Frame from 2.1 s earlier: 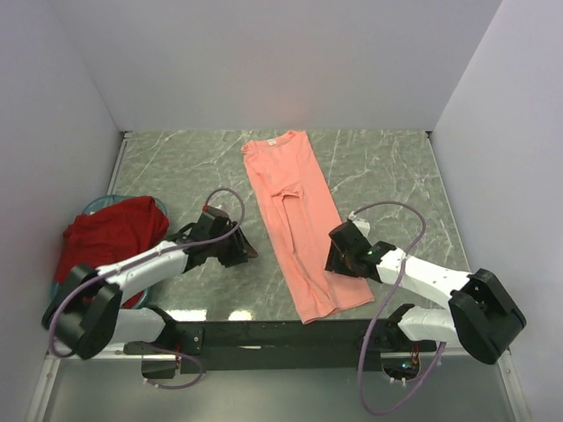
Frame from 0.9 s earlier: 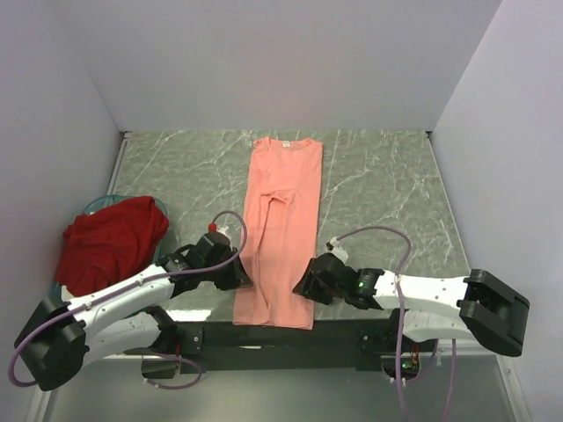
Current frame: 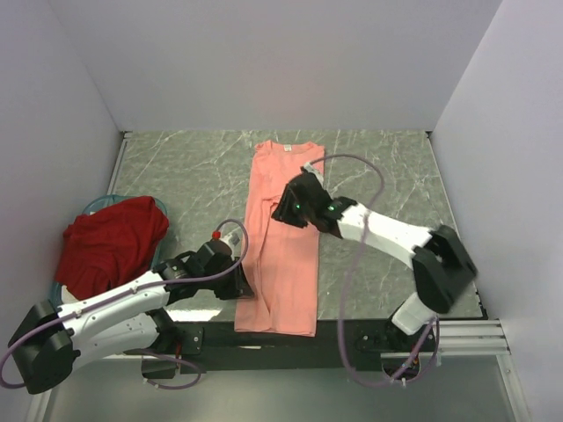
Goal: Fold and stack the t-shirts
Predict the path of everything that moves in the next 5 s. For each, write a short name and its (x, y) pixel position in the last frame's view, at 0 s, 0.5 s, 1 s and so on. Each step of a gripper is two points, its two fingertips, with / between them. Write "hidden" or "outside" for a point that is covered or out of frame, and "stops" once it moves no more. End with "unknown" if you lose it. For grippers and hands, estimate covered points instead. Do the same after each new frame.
robot's left gripper: (249, 296)/(254, 295) (248, 300)/(252, 299) (247, 302)/(251, 301) (246, 304)/(251, 303) (245, 306)/(250, 304) (250, 299)/(258, 298) (261, 293)/(271, 293) (267, 299)/(268, 299) (267, 301)/(269, 301) (269, 303)/(272, 304) (267, 303)/(276, 307)
robot's right gripper: (273, 216)/(282, 219) (268, 215)/(275, 217) (265, 211)/(272, 212) (270, 211)/(270, 211) (278, 205)/(278, 205) (279, 205)/(279, 205) stops

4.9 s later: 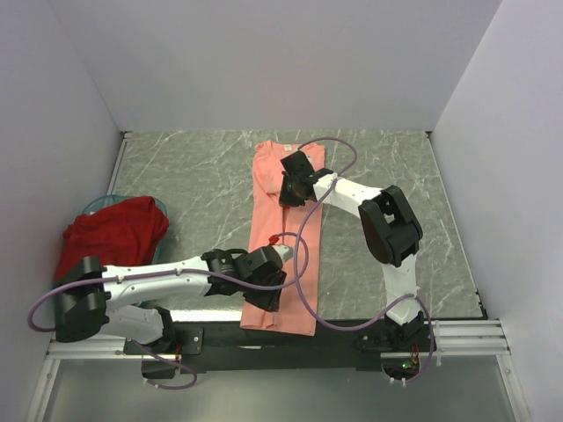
robot's left gripper: (269, 304)/(278, 308) (250, 312)/(255, 313) (241, 315)/(244, 315) (238, 309)/(249, 307) (235, 314)/(249, 312) (245, 321)/(247, 321) (248, 325)/(248, 325) (244, 320)/(252, 318) (257, 281)/(262, 280) (253, 298)/(256, 298) (245, 303)/(249, 302)
robot's right gripper: (282, 203)/(282, 203) (281, 197)/(286, 198) (279, 254)/(284, 254) (294, 301)/(302, 301) (308, 317)/(319, 318) (311, 321)/(311, 321) (325, 326)/(325, 326) (323, 322)/(330, 323) (319, 313)/(325, 313) (313, 325)/(318, 325) (318, 328)/(323, 328)

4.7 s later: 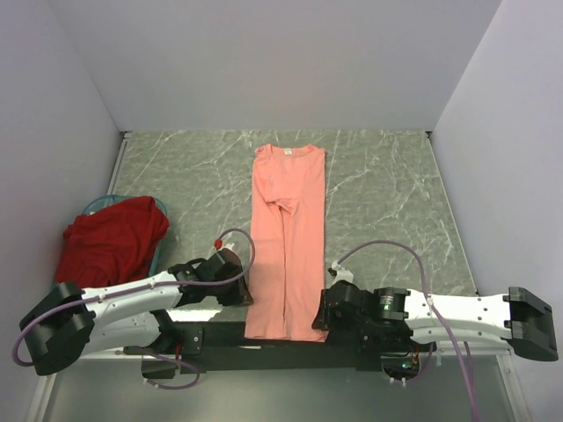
salmon pink t-shirt: (288, 244) (288, 244) (288, 244) (288, 244) (288, 244) (288, 244) (288, 244) (288, 244) (288, 230) (288, 215) (288, 208)
robot's left gripper: (248, 301)/(252, 300) (246, 301)/(250, 300) (258, 305)/(261, 305) (253, 334)/(256, 334) (247, 331)/(253, 331) (239, 331)/(249, 329) (240, 333)/(249, 331) (247, 332)/(249, 331) (262, 295)/(262, 295) (264, 241)/(264, 241) (263, 218)/(264, 218)
robot's right gripper: (313, 326)/(318, 326) (320, 331)/(325, 331) (322, 334)/(327, 333) (327, 335)/(334, 335) (324, 335)/(333, 336) (322, 337)/(331, 338) (321, 336)/(327, 338) (321, 335)/(321, 335) (317, 287)/(317, 287) (318, 243)/(318, 243) (321, 218)/(321, 218)

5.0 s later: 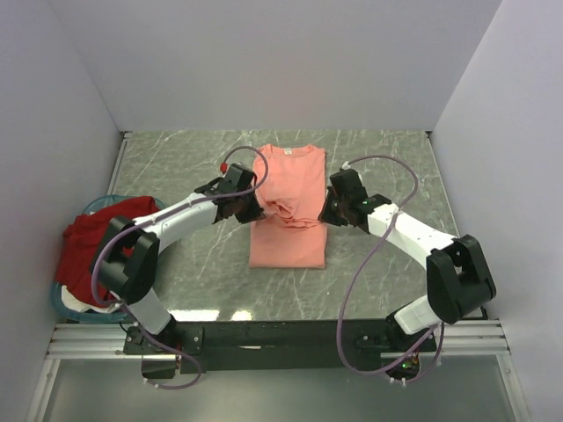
robot's left gripper: (263, 217)/(263, 216) (259, 214)/(260, 213) (258, 208)/(262, 206) (263, 202)/(266, 201) (284, 207)/(284, 207) (279, 207)/(279, 207) (264, 192)/(265, 191) (261, 203)/(262, 203) (258, 206)/(261, 205) (263, 236)/(267, 235) (258, 258)/(262, 257)
robot's right gripper: (320, 218)/(320, 218) (320, 214)/(320, 214) (318, 208)/(323, 210) (314, 198)/(321, 200) (305, 203)/(310, 204) (313, 204)/(318, 205) (316, 194)/(321, 195) (314, 209)/(319, 211) (317, 220)/(322, 221) (309, 242)/(314, 243) (314, 256)/(319, 257)

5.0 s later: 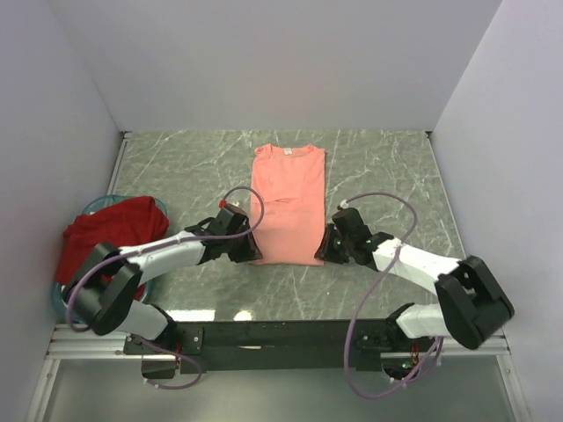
salmon pink t-shirt: (288, 206) (288, 206) (288, 206) (288, 206) (286, 219) (284, 232) (283, 234) (280, 221) (280, 212) (280, 206) (280, 201)
robot's left gripper: (257, 257)/(261, 255) (240, 264)/(258, 257) (245, 263)/(257, 259) (251, 258)/(255, 256) (253, 261)/(253, 261) (257, 293)/(257, 293) (254, 285)/(254, 285) (246, 241)/(246, 241) (246, 202)/(246, 202) (244, 187)/(244, 187) (247, 179)/(247, 179)
robot's right gripper: (316, 255)/(321, 257) (320, 261)/(329, 264) (317, 262)/(325, 265) (317, 259)/(321, 261) (322, 262)/(322, 262) (328, 289)/(328, 289) (330, 279)/(330, 279) (318, 237)/(318, 237) (315, 196)/(315, 196) (308, 179)/(308, 179) (311, 171)/(311, 171)

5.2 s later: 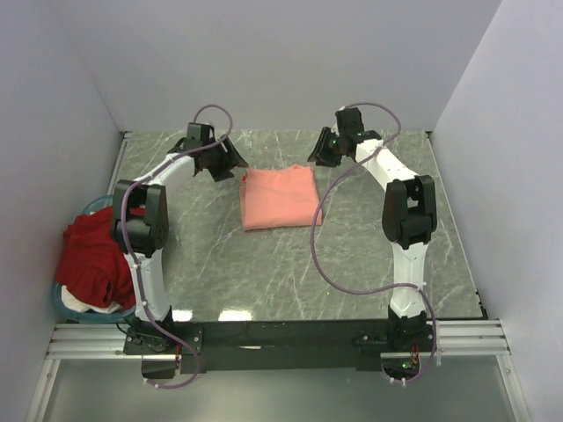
robot's left gripper: (234, 176)/(247, 166) (255, 181)/(256, 180) (260, 218)/(260, 218) (257, 218)/(257, 218) (258, 176)/(258, 176) (250, 184)/(250, 184) (250, 180)/(251, 179) (256, 189)/(259, 188) (235, 224)/(240, 223) (230, 233)/(235, 232) (229, 234)/(234, 233)
robot's right gripper: (309, 160)/(316, 163) (311, 181)/(320, 185) (306, 212)/(314, 215) (311, 212)/(320, 215) (296, 167)/(304, 170) (300, 174)/(307, 178) (310, 168)/(317, 172) (318, 186)/(326, 188) (303, 194)/(315, 196) (305, 196)/(317, 199) (306, 195)/(306, 196)

